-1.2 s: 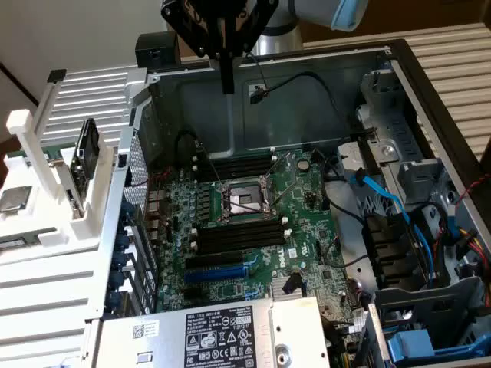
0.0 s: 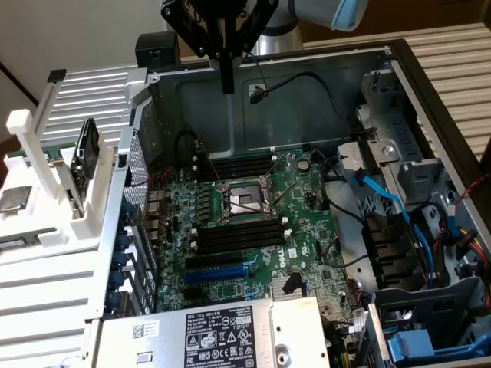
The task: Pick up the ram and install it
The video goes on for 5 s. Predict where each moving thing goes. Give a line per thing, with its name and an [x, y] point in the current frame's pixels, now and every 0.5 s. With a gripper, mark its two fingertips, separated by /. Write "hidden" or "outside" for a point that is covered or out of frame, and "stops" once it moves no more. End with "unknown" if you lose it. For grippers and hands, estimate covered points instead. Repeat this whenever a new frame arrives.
black robot gripper: [226, 93]/[232, 93] [213, 94]/[218, 94] [197, 96]/[203, 96] [170, 99]/[176, 99] [143, 103]/[150, 102] [113, 106]/[119, 105] [82, 110]/[89, 109] [50, 114]/[57, 113] [23, 118]/[30, 117] [2, 121]/[8, 120] outside

